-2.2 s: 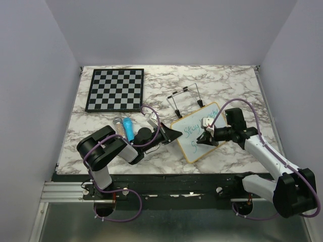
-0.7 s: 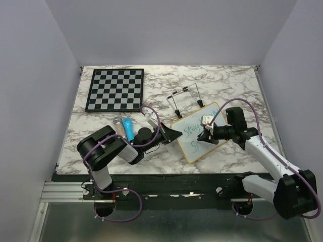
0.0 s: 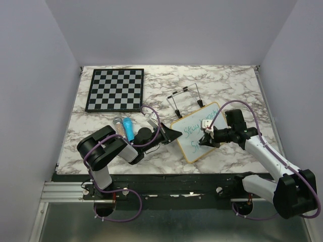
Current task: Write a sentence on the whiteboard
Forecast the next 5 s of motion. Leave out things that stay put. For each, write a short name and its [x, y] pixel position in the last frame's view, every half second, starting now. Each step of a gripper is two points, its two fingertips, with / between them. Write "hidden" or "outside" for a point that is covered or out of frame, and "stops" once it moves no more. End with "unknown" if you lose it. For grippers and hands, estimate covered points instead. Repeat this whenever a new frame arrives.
whiteboard marker: [205, 141] [204, 134] [206, 137] [207, 138] [212, 133] [212, 133] [210, 131] [208, 131] [209, 133] [209, 135] [210, 136]
robot's right gripper: [199, 143]/[199, 141] [198, 135]/[199, 134] [200, 138]/[200, 137] [201, 140]/[202, 138] [206, 134]/[207, 133] [206, 135]/[206, 134] [204, 133]/[205, 131] [202, 132]/[202, 131] [203, 136]/[203, 134] stops

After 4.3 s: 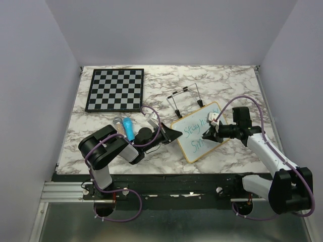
robot's right gripper: [203, 136]/[203, 135] [204, 133]/[204, 132] [204, 140]/[204, 139] [205, 133]/[205, 132] [205, 127]/[205, 125] [204, 128]/[205, 127] [205, 133]/[205, 132] [206, 138]/[206, 137] [206, 138]/[206, 137] [207, 135]/[207, 133] [206, 132]/[207, 131]

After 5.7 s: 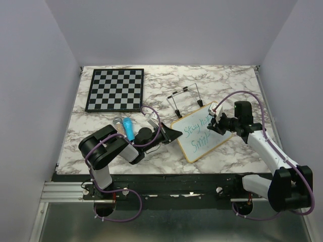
yellow-framed whiteboard: [202, 132] [202, 132] [202, 132] [201, 131] [201, 130] [200, 128] [194, 112] [189, 97] [188, 89] [188, 91] [186, 92]
whiteboard marker: [213, 125] [212, 129] [213, 132] [218, 127] [224, 121] [230, 116] [229, 117] stops
robot's left gripper: [182, 133]/[182, 133] [182, 133]/[182, 133] [182, 133]/[182, 133] [182, 133]/[182, 133] [182, 132]/[182, 132] [181, 129]/[181, 129] [169, 116]/[169, 116] [167, 94]/[167, 94] [170, 88]/[170, 88] [171, 88]/[171, 88] [168, 89]/[168, 89]
robot's right gripper: [208, 126]/[208, 125] [206, 131]/[207, 129] [207, 134]/[208, 133] [211, 132]/[212, 130] [211, 120]/[212, 118] [224, 116]/[225, 115] [225, 117]/[226, 116] [223, 120]/[223, 119] stops

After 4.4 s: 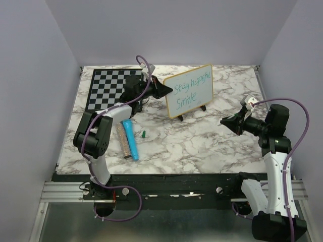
yellow-framed whiteboard: [189, 91] [186, 92] [184, 93] stops
robot's left gripper: [171, 88]/[171, 88] [168, 88]/[168, 88] [165, 92]/[165, 92] [163, 94]/[164, 95] [157, 93]/[162, 95] [143, 91]/[153, 92] [139, 107]/[150, 107] [137, 126]/[151, 126] [133, 127]/[147, 126] [132, 131]/[145, 129] [132, 132]/[146, 131]

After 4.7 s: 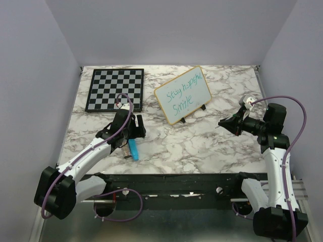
whiteboard marker: [226, 122] [226, 122] [226, 122] [226, 122] [226, 122] [226, 122] [226, 122] [226, 122] [225, 122] [224, 123] [219, 127]
robot's left gripper: [132, 132]/[145, 131] [132, 133]/[146, 132] [132, 133]/[146, 133] [133, 134]/[147, 134] [133, 134]/[147, 135] [135, 134]/[147, 134] [138, 131]/[148, 132] [144, 135]/[147, 135] [145, 135]/[147, 135] [150, 134]/[150, 134] [165, 142]/[165, 142]
robot's right gripper: [219, 122]/[220, 121] [219, 122]/[220, 121] [219, 122]/[220, 121] [219, 122]/[220, 121] [219, 122]/[220, 121] [219, 122]/[220, 121] [219, 122]/[220, 121] [219, 122]/[220, 121] [219, 122]/[220, 121] [219, 123]/[220, 122] [213, 128]/[213, 127]

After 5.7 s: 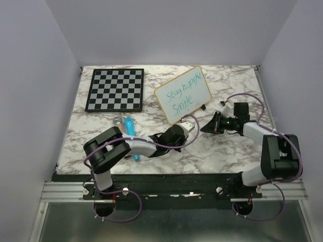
whiteboard marker: [206, 129] [203, 128] [202, 128] [202, 128] [202, 128] [202, 128] [201, 128] [200, 128] [199, 128] stops
robot's left gripper: [184, 144]/[184, 144] [186, 144]/[186, 144] [186, 143]/[186, 143] [186, 143]/[186, 143] [186, 143]/[186, 143] [186, 143]/[186, 143] [186, 143]/[186, 143] [186, 143]/[186, 143] [186, 140]/[186, 140] [186, 137]/[186, 138] [182, 129]/[185, 131]
robot's right gripper: [201, 130]/[202, 130] [196, 129]/[197, 129] [194, 129]/[195, 130] [194, 131]/[195, 131] [193, 131]/[194, 131] [193, 132]/[193, 132] [190, 133]/[191, 134] [188, 133]/[189, 134] stops

